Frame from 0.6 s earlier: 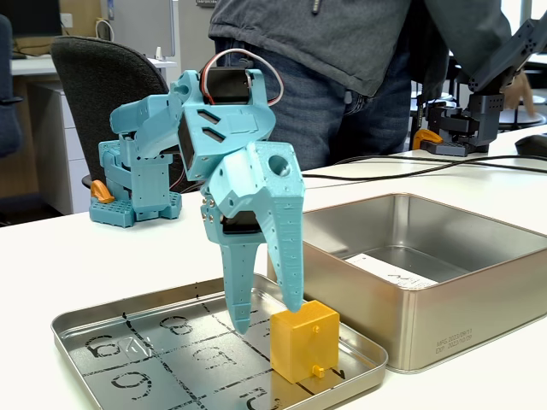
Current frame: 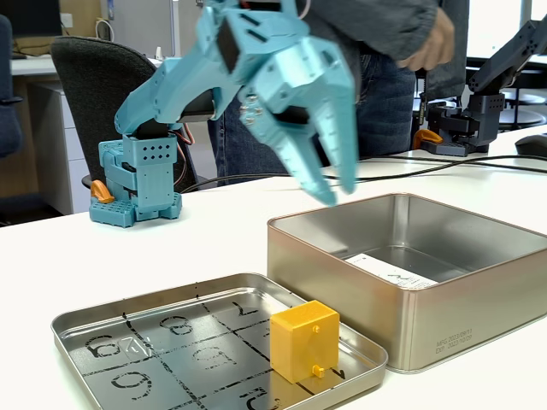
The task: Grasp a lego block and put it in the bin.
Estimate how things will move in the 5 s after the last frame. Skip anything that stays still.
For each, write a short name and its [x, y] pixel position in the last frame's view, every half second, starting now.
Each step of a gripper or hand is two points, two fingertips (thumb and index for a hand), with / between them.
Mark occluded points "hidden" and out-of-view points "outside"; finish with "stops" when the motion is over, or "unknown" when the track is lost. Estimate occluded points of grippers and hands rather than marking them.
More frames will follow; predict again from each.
yellow lego block: [304, 341] [304, 341] [304, 341] [303, 339] [300, 337] [305, 300] [364, 164] [426, 168] [389, 224] [360, 270] [366, 273]
teal robot gripper: [332, 204]/[350, 191] [304, 257]/[341, 241] [276, 309]/[332, 291] [277, 330]/[329, 324] [286, 338]/[322, 346] [292, 305]/[325, 310] [347, 183]/[390, 163] [406, 185]/[449, 171] [369, 234]/[409, 234] [342, 257]/[378, 263] [359, 173]/[384, 155]
human hand: [417, 61]/[429, 69] [414, 65]/[425, 72] [411, 69]/[421, 75] [411, 71]/[421, 77] [413, 73]/[423, 80] stops

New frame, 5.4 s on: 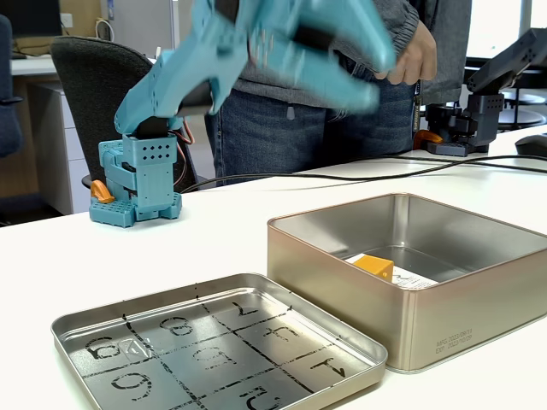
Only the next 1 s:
teal robot gripper: [373, 106]/[389, 68] [367, 214]/[379, 188] [364, 220]/[378, 193]
human hand: [418, 73]/[427, 79] [479, 30]/[496, 17] [503, 132]/[545, 120]

